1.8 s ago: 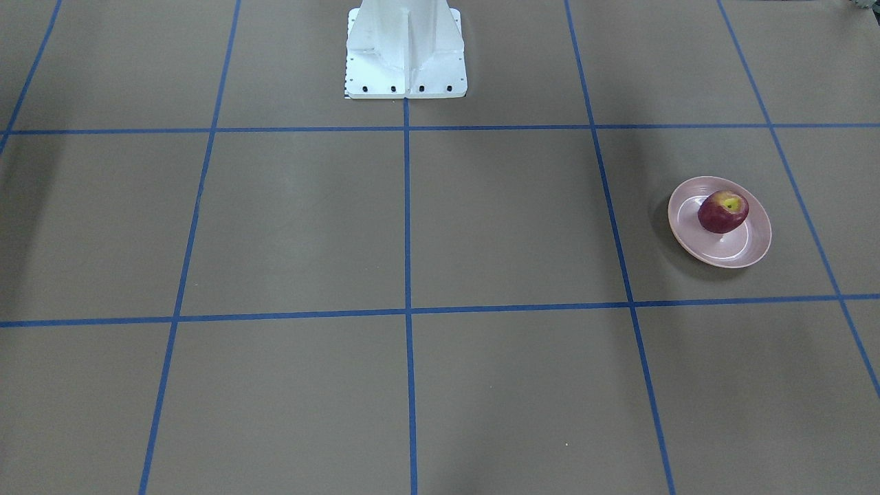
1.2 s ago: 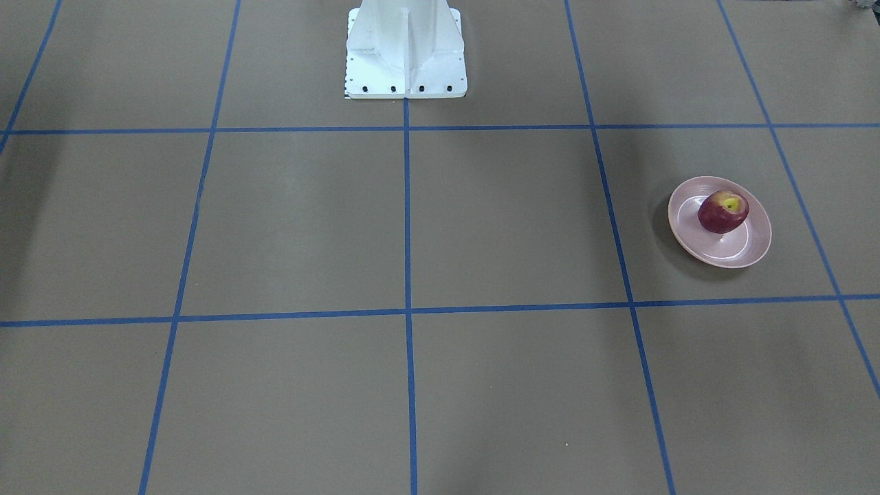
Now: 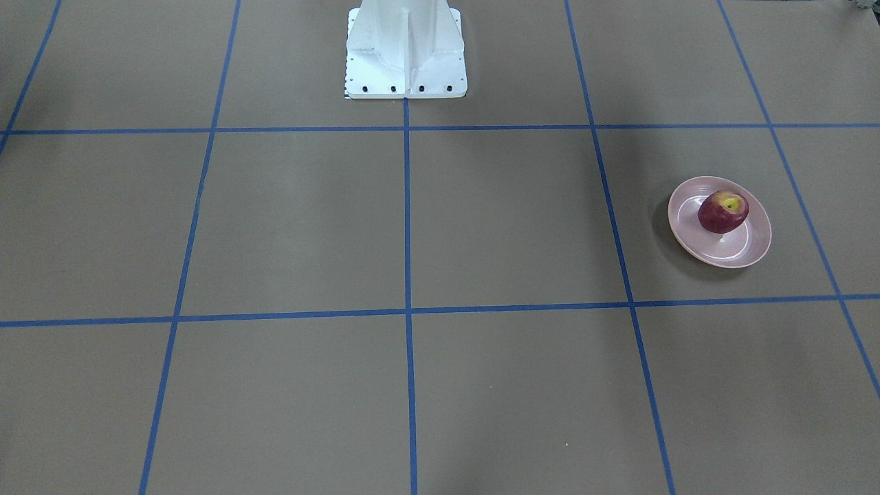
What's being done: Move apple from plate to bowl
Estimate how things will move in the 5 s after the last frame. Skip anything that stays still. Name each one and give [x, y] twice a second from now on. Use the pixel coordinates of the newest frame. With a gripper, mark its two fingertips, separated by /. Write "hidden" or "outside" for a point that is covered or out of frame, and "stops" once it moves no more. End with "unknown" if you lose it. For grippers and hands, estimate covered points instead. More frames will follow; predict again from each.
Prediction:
pink bowl: hidden hidden hidden hidden hidden hidden hidden hidden [180, 270] [348, 253] [406, 245]
robot's right gripper: outside outside outside outside outside outside outside outside [167, 276]/[165, 276] [339, 237]/[338, 237] [383, 237]/[381, 237]

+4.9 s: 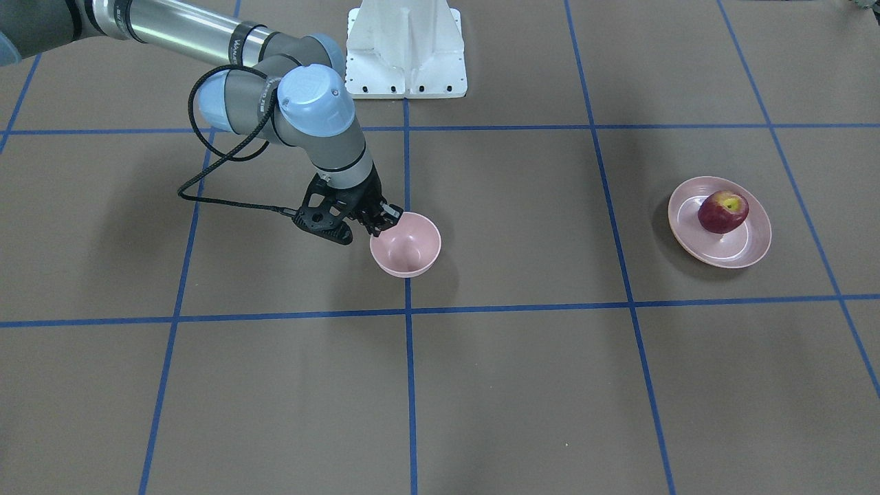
red apple: [723, 212] [723, 212] [723, 212] [723, 212] [723, 212] [723, 212] [723, 212] [722, 211] [719, 210] [716, 208] [632, 210]
robot's left gripper: outside outside outside outside outside [879, 217]/[827, 203] [790, 226]/[742, 218] [752, 219]/[706, 212] [744, 216]/[700, 209] [736, 214]/[697, 207] [697, 189]/[654, 184]
robot's right gripper: [380, 236]/[378, 235] [391, 235]/[388, 234] [399, 240]/[366, 231] [301, 268]/[245, 263] [71, 308]/[4, 315] outside outside outside stops

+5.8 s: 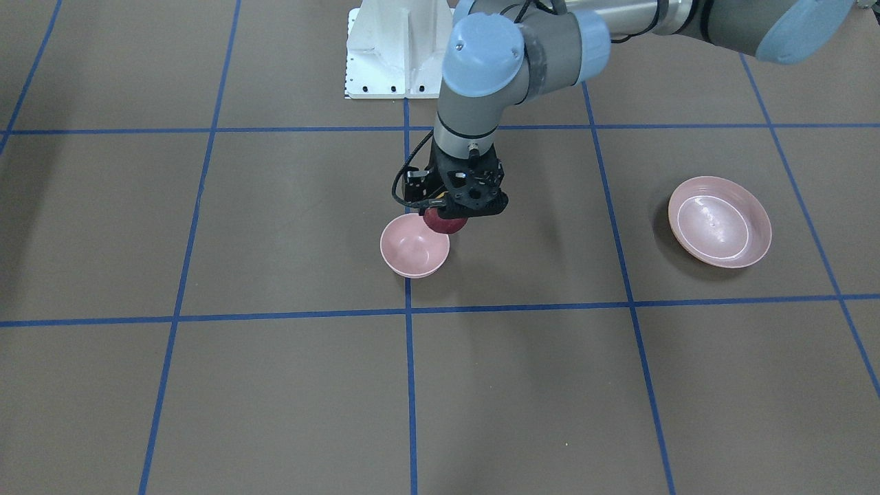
red apple: [444, 214] [429, 230] [414, 246] stops
robot's left gripper: [470, 208]/[426, 212] [439, 241]/[397, 246] [433, 250]/[392, 253] [434, 241]/[385, 242] [518, 238]/[465, 235] [702, 265]/[644, 256] [874, 245]/[813, 234] outside outside stops

